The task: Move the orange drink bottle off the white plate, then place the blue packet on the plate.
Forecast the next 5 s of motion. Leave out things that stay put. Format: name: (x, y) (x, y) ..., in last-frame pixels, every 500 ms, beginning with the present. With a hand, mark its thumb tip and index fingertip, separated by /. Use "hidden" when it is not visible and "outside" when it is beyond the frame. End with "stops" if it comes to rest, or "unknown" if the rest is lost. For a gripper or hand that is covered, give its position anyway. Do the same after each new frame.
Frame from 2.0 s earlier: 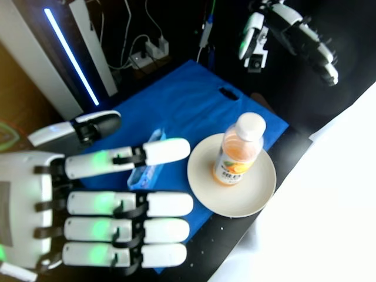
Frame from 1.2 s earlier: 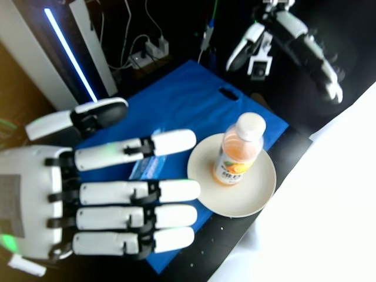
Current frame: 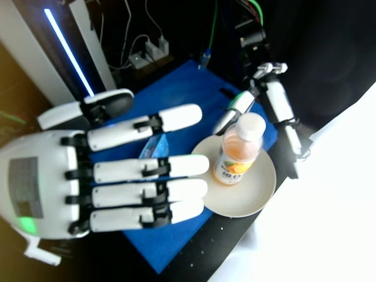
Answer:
orange drink bottle: (238, 150) (238, 150) (237, 147) (239, 137) (241, 98) (216, 58) (204, 65) (201, 71) (199, 76) (198, 79) (196, 76)
left robot hand: (132, 96)/(200, 112) (136, 92)/(206, 106) (136, 90)/(207, 103) (137, 88)/(209, 101) (138, 86)/(211, 99) (137, 86)/(210, 100) (138, 86)/(212, 98) stops
right robot hand: (214, 133)/(296, 176) (203, 137)/(286, 186) (200, 146)/(267, 190) (203, 139)/(244, 173) (207, 90)/(238, 130) (182, 58)/(208, 88) (173, 62)/(198, 90) (173, 70)/(198, 98) (172, 78)/(198, 107) (172, 81)/(198, 110) (170, 77)/(196, 107)

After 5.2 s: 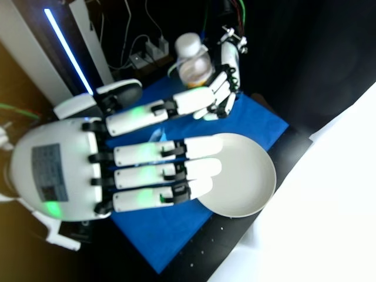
orange drink bottle: (195, 74) (192, 76) (192, 78) (192, 81) stops
left robot hand: (141, 87)/(214, 95) (140, 85)/(215, 94) (141, 85)/(215, 93) (142, 85)/(216, 93) (142, 84)/(215, 92) (140, 83)/(215, 91) (143, 98)/(227, 106) (133, 113)/(218, 128) (120, 124)/(200, 144) (125, 142)/(187, 162) (132, 151)/(178, 163)
right robot hand: (169, 75)/(194, 105) (167, 76)/(193, 106) (166, 74)/(195, 108) (165, 66)/(204, 106) (167, 52)/(216, 101) (175, 38)/(226, 90) (192, 35)/(250, 76) (218, 38)/(287, 73) (225, 45)/(294, 73) (225, 45)/(293, 73) (223, 45)/(290, 74)

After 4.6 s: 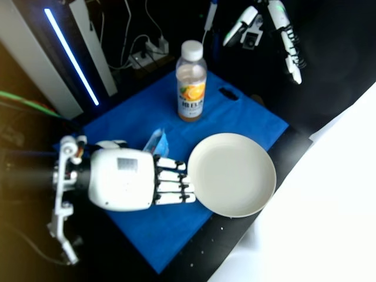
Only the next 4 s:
blue packet: (148, 165) (149, 162) (152, 152) (184, 137) (210, 144) (217, 161) (222, 164) (221, 163) (226, 164)
left robot hand: (126, 146)/(185, 166) (133, 152)/(176, 162) (141, 148)/(170, 147) (173, 128)/(203, 119) (199, 134)/(231, 124) (206, 156)/(239, 150) (211, 159)/(245, 153) (210, 159)/(244, 155) (207, 156)/(271, 154)
right robot hand: (224, 45)/(293, 73) (222, 45)/(290, 75) (221, 46)/(286, 77) (221, 49)/(284, 79) (219, 48)/(282, 78) (216, 46)/(280, 77) (216, 45)/(280, 75) (213, 45)/(279, 76) (212, 44)/(280, 76)

